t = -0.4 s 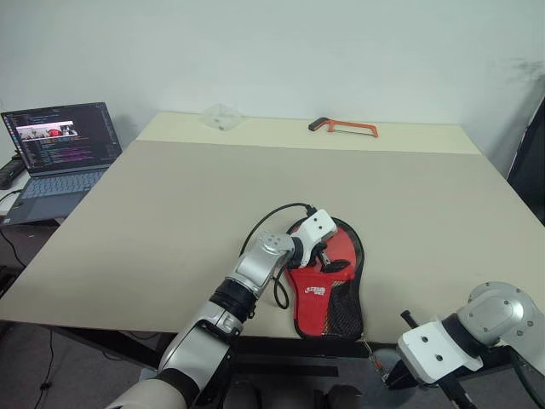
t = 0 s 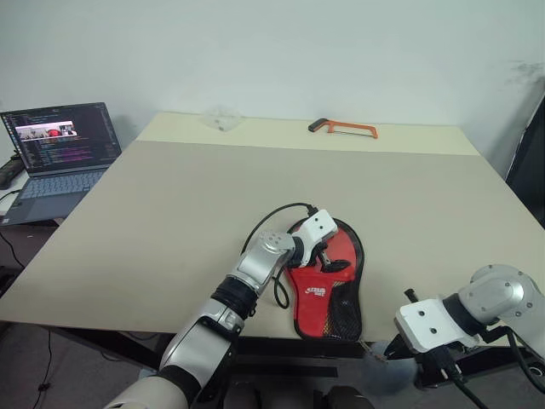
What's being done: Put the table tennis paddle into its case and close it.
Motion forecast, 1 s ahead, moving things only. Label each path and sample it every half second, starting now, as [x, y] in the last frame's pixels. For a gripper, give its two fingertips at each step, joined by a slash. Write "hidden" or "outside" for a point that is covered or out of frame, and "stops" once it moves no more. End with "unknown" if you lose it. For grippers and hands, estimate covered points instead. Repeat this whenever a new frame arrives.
zipper pull of paddle case: [372, 352] [371, 323] [352, 345]
left gripper: [350, 263]/[328, 245] [350, 263]/[328, 245] [323, 272]/[308, 244]
right gripper: [383, 354]/[386, 358] [373, 308]/[376, 311] [371, 267]/[383, 304]

